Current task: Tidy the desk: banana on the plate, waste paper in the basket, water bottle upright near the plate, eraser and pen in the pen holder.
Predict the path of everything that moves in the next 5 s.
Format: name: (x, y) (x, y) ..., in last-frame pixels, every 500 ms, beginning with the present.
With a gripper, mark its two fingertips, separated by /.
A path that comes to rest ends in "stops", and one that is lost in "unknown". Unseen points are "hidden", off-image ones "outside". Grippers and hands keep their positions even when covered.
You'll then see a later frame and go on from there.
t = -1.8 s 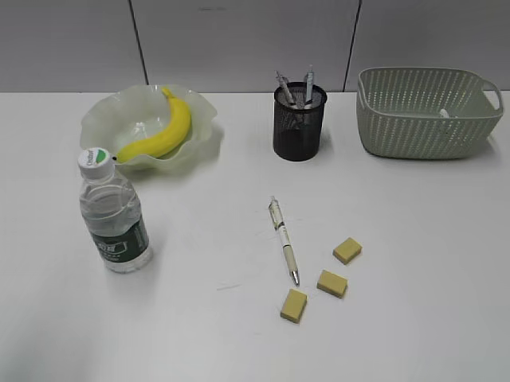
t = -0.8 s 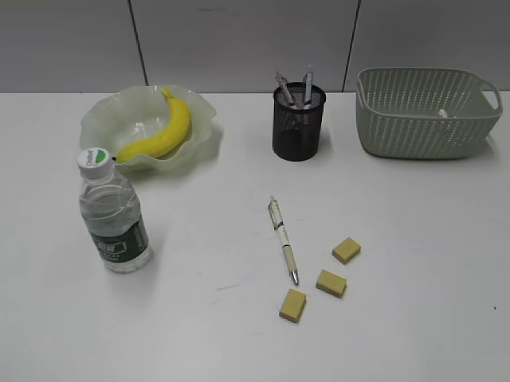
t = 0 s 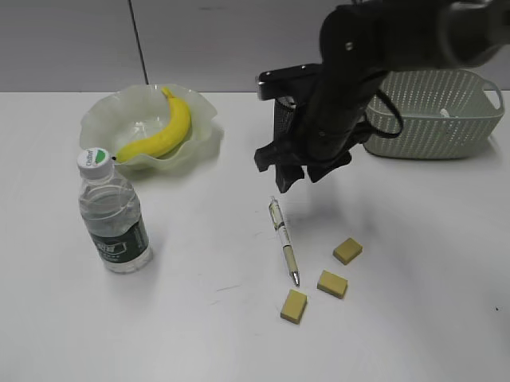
white and beige pen: (284, 240) (288, 235) (298, 42) (313, 66) (301, 109) stops
robot's left gripper: outside outside outside outside outside outside outside (210, 107)/(237, 122) (259, 271)/(291, 294) (282, 286)/(315, 311) (286, 288)/(298, 298)
robot's right gripper: (283, 183)/(311, 175) (270, 211)/(278, 209) outside (313, 39)/(323, 37) (317, 22)/(356, 15) outside outside stops

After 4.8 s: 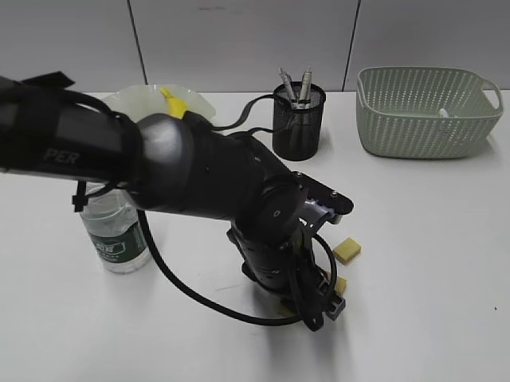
yellow eraser: (292, 306) hidden hidden (303, 99) (297, 138) stops
robot's left gripper: (281, 287)/(305, 305) (298, 220)/(310, 229) (314, 16)/(326, 19) (297, 54)/(323, 63) (266, 9)/(293, 17) (42, 75)/(81, 93) outside stops
robot's right gripper: outside outside outside outside outside outside outside outside (498, 212)/outside (346, 223)/(378, 207) (332, 255)/(359, 239)

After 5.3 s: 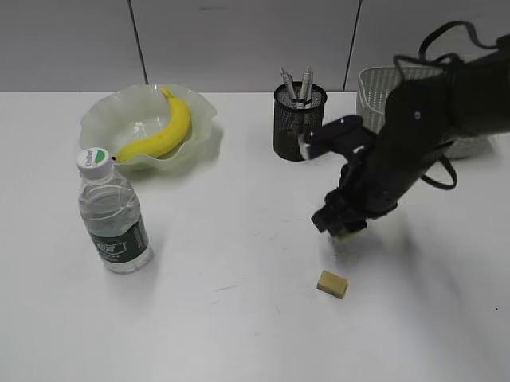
yellow eraser: (343, 231) (315, 103) (298, 109) (295, 127) (294, 132) (293, 137) hidden hidden hidden hidden hidden
yellow eraser: (331, 283) (331, 283) (331, 283) (331, 283) (331, 283) (331, 283) (331, 283) (331, 283) (331, 283) (331, 283) (334, 248)
robot's left gripper: outside outside outside outside outside outside (173, 123)/(187, 134) (346, 236)/(381, 270) (319, 254)/(352, 283) (318, 265)/(349, 293) (327, 264)/(345, 279)
robot's right gripper: (333, 231)/(350, 222) (304, 42)/(323, 35) (292, 71)/(322, 62) (360, 79)/(393, 67) outside outside stops

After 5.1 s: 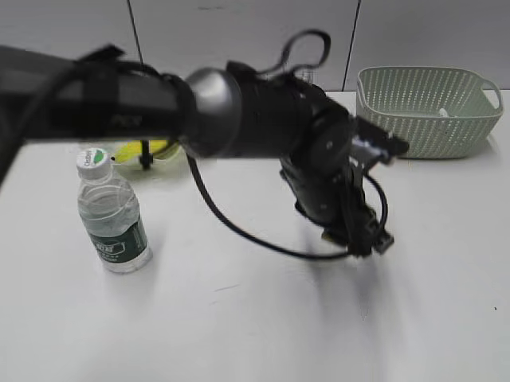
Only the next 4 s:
yellow eraser: (335, 236) hidden hidden hidden (304, 130) stops
robot's left gripper: (332, 229)/(351, 244) (294, 33)/(312, 38) (294, 44)/(321, 51) (281, 33)/(306, 38) (148, 9)/(178, 19) outside stops

